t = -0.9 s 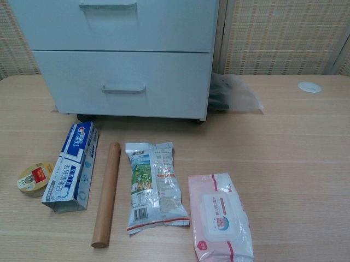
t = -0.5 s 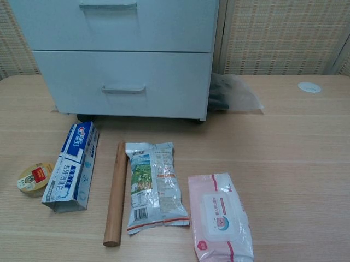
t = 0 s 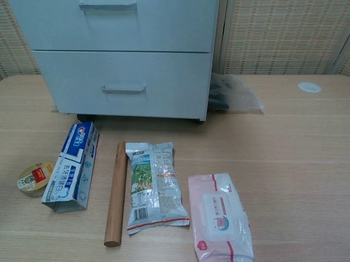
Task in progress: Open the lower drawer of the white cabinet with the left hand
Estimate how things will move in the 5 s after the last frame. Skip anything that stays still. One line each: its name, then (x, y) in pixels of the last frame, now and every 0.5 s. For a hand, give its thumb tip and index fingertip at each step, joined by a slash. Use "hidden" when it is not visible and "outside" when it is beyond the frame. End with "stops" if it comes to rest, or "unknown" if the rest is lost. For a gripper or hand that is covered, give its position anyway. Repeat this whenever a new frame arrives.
white drawer with metal handle: (125, 85) (125, 85) (125, 85) (125, 85) (124, 85) (122, 87) (119, 91) (116, 95) (113, 100) (111, 106) (109, 109)
wooden rolling pin: (118, 195) (112, 195) (109, 195) (110, 195) (115, 195) (114, 195) (112, 195) (111, 195) (113, 195) (116, 195) (113, 195)
left five-fingered robot hand: outside (43, 98)/(72, 71) (94, 91)/(121, 81) (102, 94)/(126, 86) (95, 97)/(119, 91) (89, 101)/(114, 96) (84, 106)/(110, 103) (82, 113)/(109, 110) (78, 123)/(107, 120) (71, 132)/(102, 130) (67, 135)/(101, 133)

